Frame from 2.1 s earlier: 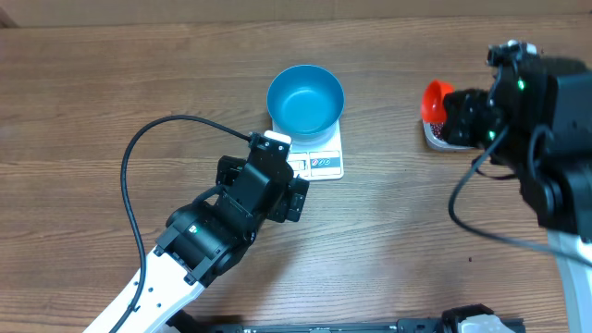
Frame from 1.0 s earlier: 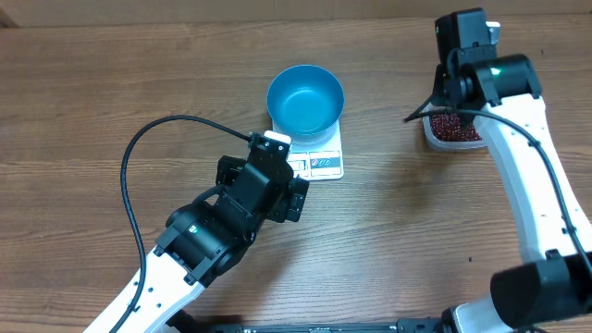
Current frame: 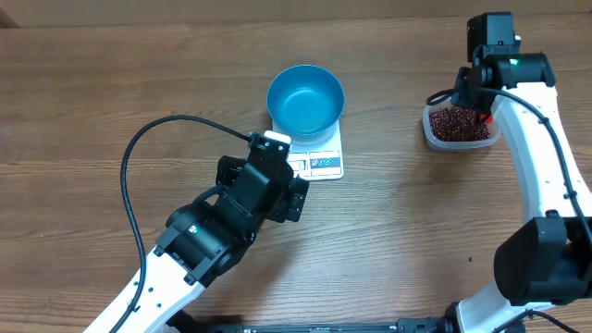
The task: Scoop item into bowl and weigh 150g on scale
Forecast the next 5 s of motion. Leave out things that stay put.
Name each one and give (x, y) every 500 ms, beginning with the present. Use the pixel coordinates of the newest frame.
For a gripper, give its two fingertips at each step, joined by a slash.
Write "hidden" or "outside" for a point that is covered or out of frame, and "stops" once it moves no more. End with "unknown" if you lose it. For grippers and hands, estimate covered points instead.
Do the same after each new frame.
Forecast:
orange measuring scoop: (486, 117) (483, 121) (481, 130) (479, 130) (476, 130) (470, 130) (465, 131) (462, 131) (459, 131) stops
robot's right gripper: (484, 99)/(484, 99) (481, 103)/(481, 103) (480, 114)/(480, 114) (477, 112)/(477, 112) (477, 111)/(477, 111) (472, 115)/(472, 115) (467, 114)/(467, 114) (462, 115)/(462, 115) (461, 115)/(461, 115) (460, 115)/(460, 115) (455, 115)/(455, 115)

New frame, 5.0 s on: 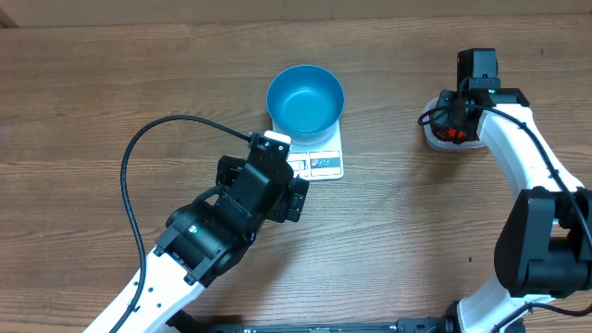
orange measuring scoop: (455, 130) (456, 129) (458, 129) (467, 126) (466, 126) (467, 125) (468, 125) (465, 125) (462, 125) stops
robot's right gripper: (455, 115)/(455, 115) (455, 115)/(455, 115) (460, 117)/(460, 117) (477, 123)/(477, 123) (476, 123)/(476, 123) (476, 122)/(476, 122) (482, 127)/(482, 127) (475, 126)/(475, 126) (463, 123)/(463, 123) (461, 123)/(461, 123) (470, 125)/(470, 125)

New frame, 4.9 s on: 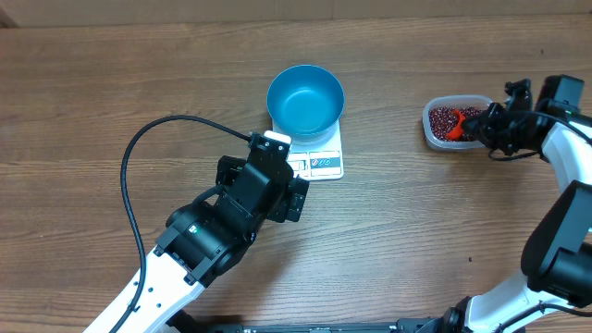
orange measuring scoop: (458, 125) (460, 124) (462, 122) (458, 117) (453, 117) (425, 111) (379, 101) (335, 92) (327, 88) (325, 84) (323, 81)
robot's right gripper: (467, 124)/(467, 124) (476, 125)/(476, 126) (480, 123)/(480, 123) (477, 119)/(477, 119) (473, 119)/(473, 119) (444, 112)/(444, 112) (399, 101)/(399, 101) (358, 90)/(358, 90) (348, 86)/(348, 86) (348, 85)/(348, 85) (349, 80)/(349, 80)

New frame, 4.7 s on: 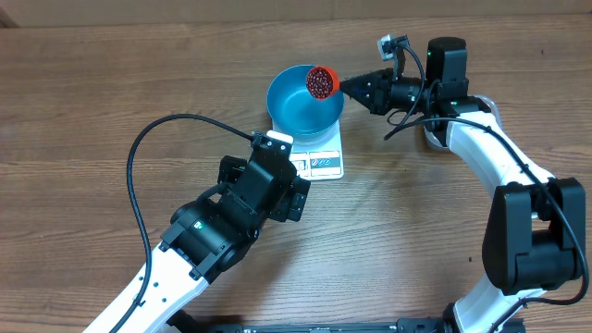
orange measuring scoop: (325, 82) (323, 80) (321, 78) (319, 78) (315, 81) (333, 80) (366, 73) (437, 87) hidden hidden hidden
robot's right gripper: (349, 83)/(349, 83) (348, 80)/(348, 80) (345, 82)/(345, 82) (344, 83)/(344, 83) (341, 86)/(341, 86) (345, 83)/(345, 83) (387, 77)/(387, 77) (451, 83)/(451, 83) (477, 110)/(477, 110) (475, 118)/(475, 118) (478, 116)/(478, 116)

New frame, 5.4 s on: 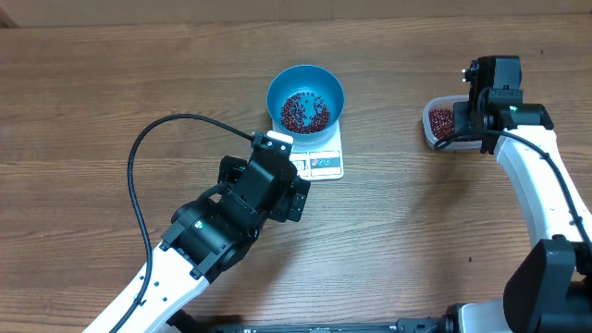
robot's right gripper: (479, 117)/(479, 117) (478, 123)/(478, 123) (473, 130)/(473, 130) (461, 131)/(461, 131) (459, 130)/(459, 130) (462, 129)/(462, 129) (458, 129)/(458, 129) (458, 129)/(458, 129) (465, 128)/(465, 128) (467, 127)/(467, 127) (475, 129)/(475, 129)

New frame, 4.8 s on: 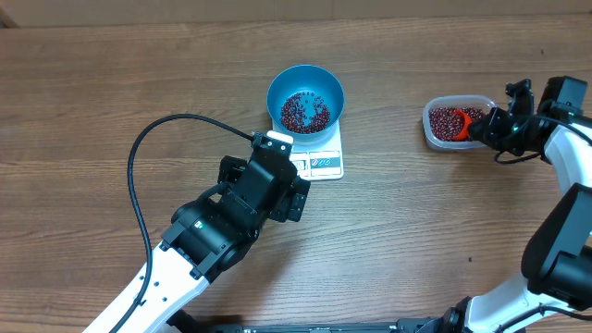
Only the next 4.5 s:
orange measuring scoop: (463, 126) (463, 126) (461, 126) (469, 121) (465, 114) (458, 106) (427, 96) (374, 91) (335, 89) (324, 86)
robot's right gripper: (474, 129)/(474, 129) (472, 128)/(472, 128) (472, 125)/(472, 125) (485, 123)/(485, 123) (482, 119)/(482, 119) (480, 110)/(480, 110) (449, 102)/(449, 102) (396, 92)/(396, 92) (357, 89)/(357, 89) (347, 86)/(347, 86)

